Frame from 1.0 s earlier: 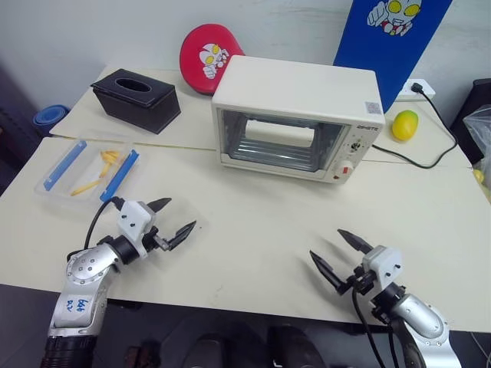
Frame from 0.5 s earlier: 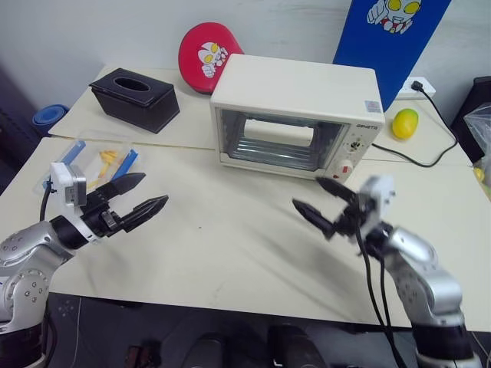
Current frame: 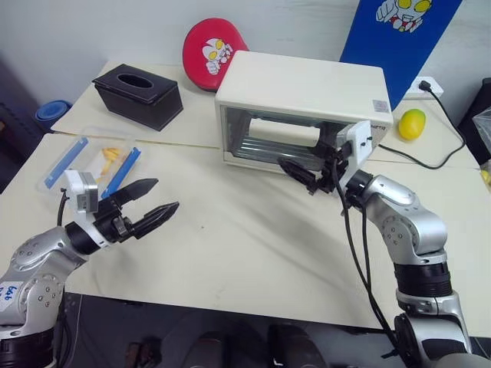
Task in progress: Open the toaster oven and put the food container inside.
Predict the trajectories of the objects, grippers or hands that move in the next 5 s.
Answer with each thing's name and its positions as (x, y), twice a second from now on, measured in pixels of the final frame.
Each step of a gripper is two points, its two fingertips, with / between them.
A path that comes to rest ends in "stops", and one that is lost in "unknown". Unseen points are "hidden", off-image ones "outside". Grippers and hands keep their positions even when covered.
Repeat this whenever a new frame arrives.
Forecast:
toaster oven glass door: (282, 141) (277, 153) (269, 171) (268, 182) (269, 196) (265, 196) (276, 197) (269, 198) stops
clear food container with blue clips: (92, 167) (91, 167) (90, 166) (92, 164) (96, 164) (87, 166) (104, 162) (93, 166) (95, 169) (116, 161) (220, 169)
left gripper: (159, 179)/(180, 202) (161, 172)/(180, 194) (182, 151)/(193, 163) (216, 146)/(217, 149) (226, 181)/(227, 183) (150, 179)/(167, 190) (9, 246)/(38, 227) (81, 180)/(85, 185) (70, 186)/(73, 190) (78, 175)/(78, 182) (179, 159)/(180, 163)
right gripper: (308, 148)/(277, 159) (301, 164)/(274, 184) (294, 187)/(270, 220) (308, 202)/(284, 234) (346, 231)/(321, 258) (317, 195)/(295, 227) (280, 195)/(266, 237) (276, 189)/(263, 228) (280, 192)/(265, 229) (292, 198)/(275, 233) (331, 206)/(305, 235)

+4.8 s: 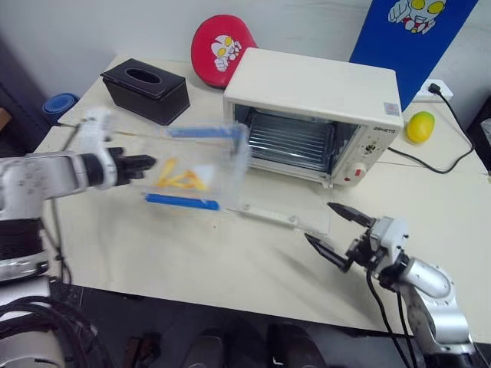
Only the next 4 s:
toaster oven glass door: (273, 198) (265, 195) (265, 195) (273, 196) (265, 195) (265, 195) (265, 195) (268, 165) (277, 142)
clear food container with blue clips: (195, 166) (259, 174) (263, 175) (273, 175) (275, 146) (278, 141) (281, 137) stops
left gripper: (154, 159)/(156, 163) (216, 160)/(216, 164) (227, 145)/(228, 149) (203, 214)/(203, 217) (246, 172)/(248, 174) (211, 186)/(211, 202) (176, 200)/(173, 229) (171, 170)/(179, 202) (158, 198)/(170, 230)
right gripper: (327, 203)/(304, 233) (337, 209)/(308, 237) (336, 216)/(307, 245) (285, 239)/(284, 242) (283, 179)/(282, 182) (309, 200)/(308, 203) (335, 222)/(335, 224) (316, 181)/(315, 184) (329, 203)/(321, 227)

